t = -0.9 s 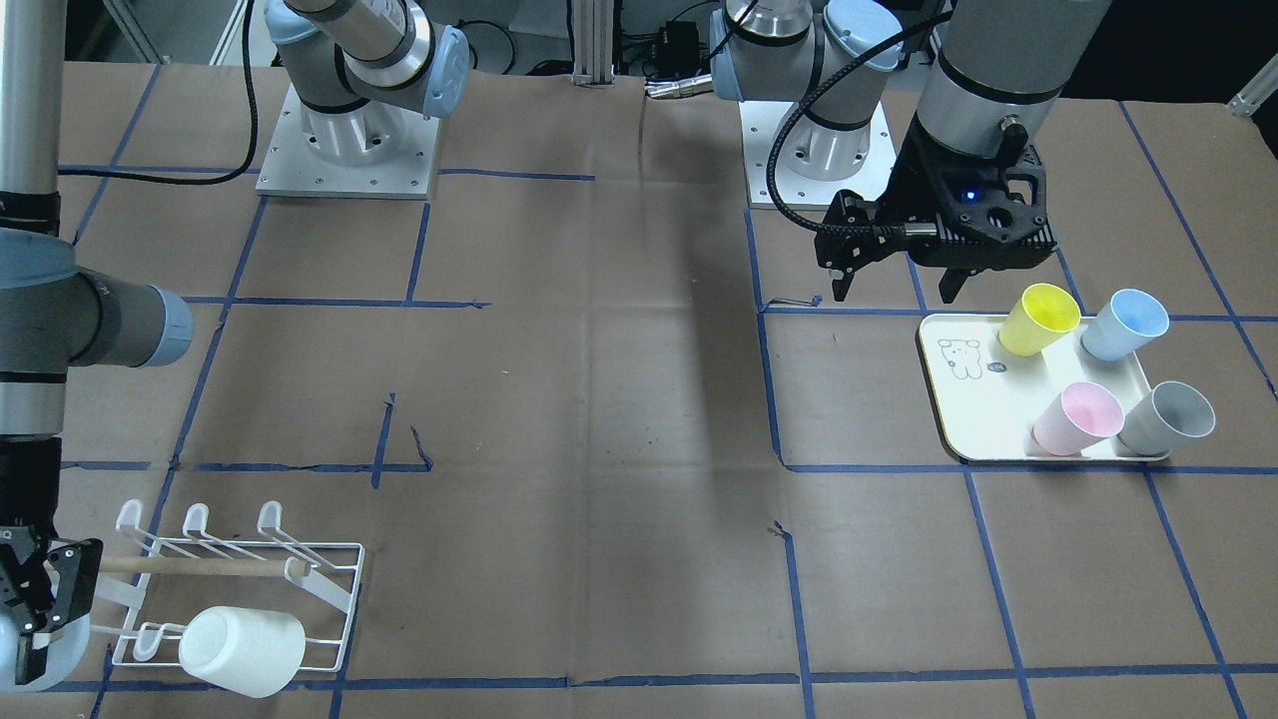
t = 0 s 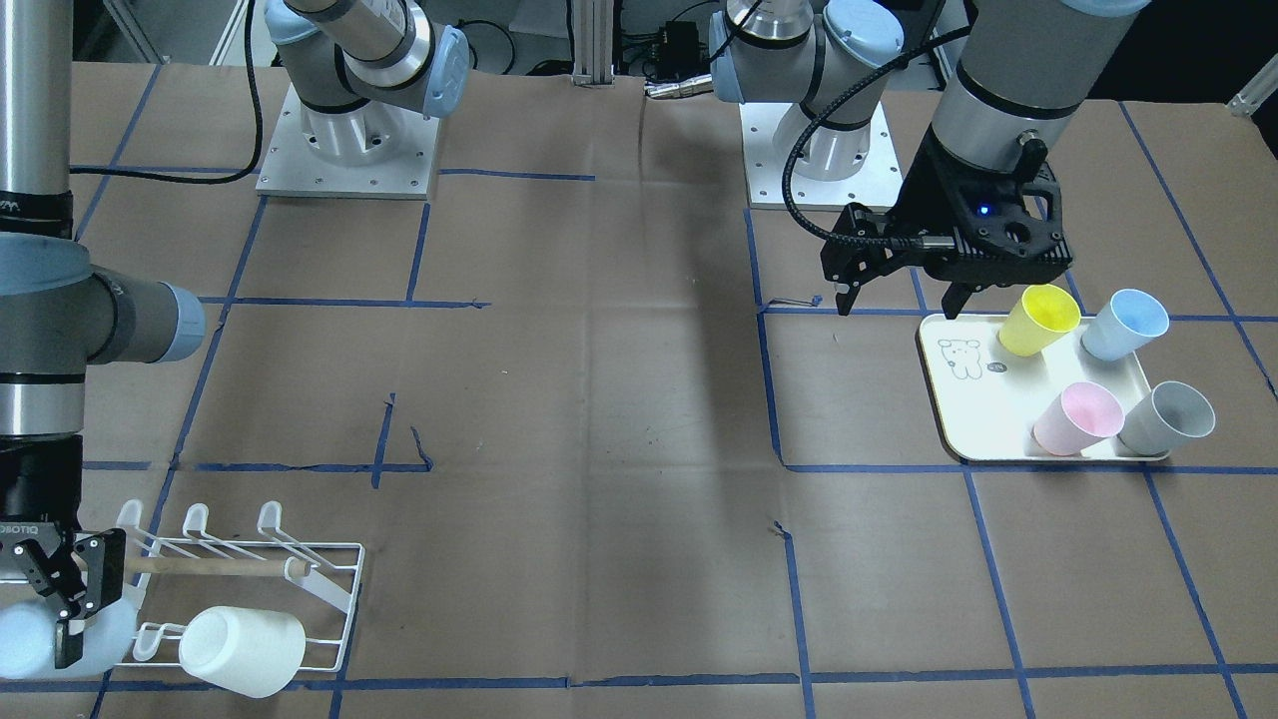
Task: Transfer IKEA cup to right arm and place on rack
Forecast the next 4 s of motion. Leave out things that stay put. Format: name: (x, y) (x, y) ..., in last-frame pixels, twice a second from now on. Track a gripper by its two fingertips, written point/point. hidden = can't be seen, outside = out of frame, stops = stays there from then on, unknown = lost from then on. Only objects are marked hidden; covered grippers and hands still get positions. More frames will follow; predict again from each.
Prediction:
light blue cup: (64, 637) (81, 643) (99, 649) stops
robot's right gripper: (68, 658)/outside (58, 649)/outside (97, 568)/outside (173, 427)/(67, 432) (316, 296)/(215, 298) (412, 246)/(314, 245) stops

